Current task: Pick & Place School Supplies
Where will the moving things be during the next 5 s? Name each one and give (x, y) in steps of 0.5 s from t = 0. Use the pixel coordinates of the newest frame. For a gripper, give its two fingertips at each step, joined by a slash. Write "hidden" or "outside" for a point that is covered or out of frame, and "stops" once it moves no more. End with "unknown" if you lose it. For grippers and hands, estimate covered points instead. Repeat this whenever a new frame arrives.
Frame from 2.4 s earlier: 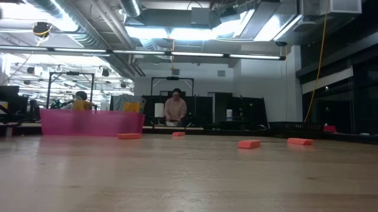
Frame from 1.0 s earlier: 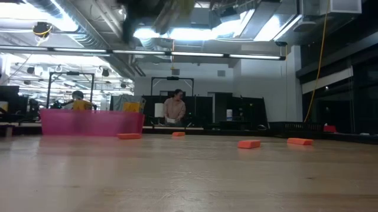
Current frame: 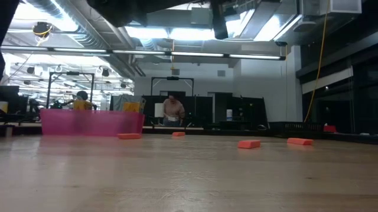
yellow-handled scissors: hidden hidden hidden hidden hidden hidden hidden hidden (345, 36) (370, 51) hidden
robot's left gripper: outside outside outside outside outside outside outside outside (177, 17)/(181, 5) (160, 22)/(164, 8) (174, 28)/(183, 12)
robot's right gripper: outside outside outside outside outside outside outside outside (322, 19)/(322, 24) outside outside

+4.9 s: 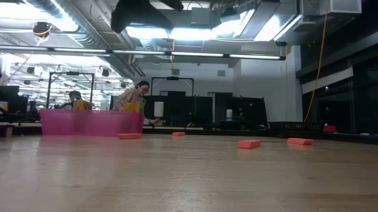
orange eraser: (249, 144) (249, 144) (249, 144) (249, 144) (249, 144) (249, 144) (249, 144) (249, 144) (253, 142) (257, 141) (290, 40)
robot's left gripper: (173, 28)/(181, 11) (178, 17)/outside (178, 4)/outside outside (156, 56)/(167, 45) (199, 98)/(211, 93) (237, 110)/(252, 109) (236, 130)/(251, 131) (242, 146)/(256, 147) (253, 147)/(255, 147) (284, 67)/(286, 65)
robot's right gripper: outside outside outside outside outside outside/(329, 4) outside/(334, 18) outside/(338, 18) outside/(338, 18) outside/(337, 18) outside

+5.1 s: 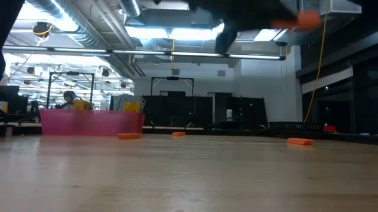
orange eraser: (297, 20) hidden hidden hidden hidden hidden (270, 66) (286, 94) (289, 108) (291, 123) (293, 135)
robot's left gripper: (289, 31)/(291, 28) outside outside outside outside (224, 32)/(230, 16) (141, 12)/(146, 10) (141, 12)/(145, 10) (141, 11)/(144, 10) (141, 9)/(144, 8) (136, 9)/(139, 9)
robot's right gripper: outside outside outside outside outside outside (269, 64)/(271, 65) (290, 89)/(292, 90) (298, 108)/(300, 108) (294, 111)/(306, 109) (271, 100)/(282, 103)

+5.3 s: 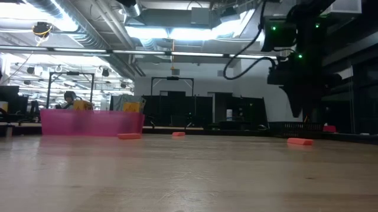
orange eraser: (300, 141) (300, 141) (300, 141) (295, 142) (287, 113) (288, 101) (294, 102) (306, 135) stops
robot's left gripper: (131, 7)/(135, 5) (131, 6)/(136, 4) (131, 5)/(135, 3) (130, 5)/(135, 3) (131, 4)/(135, 2) (131, 3)/(136, 1) (132, 1)/outside outside (129, 1)/outside (126, 6)/(130, 3) (154, 61)/(159, 58)
robot's right gripper: (296, 114)/(308, 113) (286, 127)/(303, 125) (287, 141)/(303, 137) (293, 146)/(301, 145) (279, 113)/(283, 114) (286, 94)/(290, 93) (292, 99)/(296, 99) (291, 114)/(300, 112) (225, 95)/(232, 100) (190, 91)/(195, 96) (204, 68)/(209, 72)

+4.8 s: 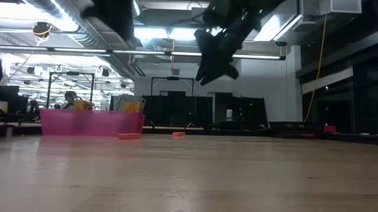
orange eraser: (178, 134) (178, 134) (178, 134) (178, 134) (178, 134) (178, 134) (178, 134) (177, 132) (177, 132) (178, 132) (190, 110)
robot's left gripper: (129, 40)/(133, 37) (167, 79)/(171, 77) (185, 101)/(193, 99) (177, 116)/(185, 115) (176, 121)/(184, 121) (175, 126)/(183, 125) (173, 132)/(181, 132) (172, 134)/(180, 134) (172, 133)/(180, 133) (175, 133)/(178, 133) (186, 113)/(187, 113)
robot's right gripper: (196, 79)/(201, 83) (226, 59)/(231, 64) (247, 31)/(252, 38) (251, 22)/(256, 31) (252, 20)/(257, 28) (252, 17)/(257, 26) (253, 14)/(258, 23) (253, 14)/(258, 23) (253, 14)/(258, 23) (253, 14)/(258, 23) outside

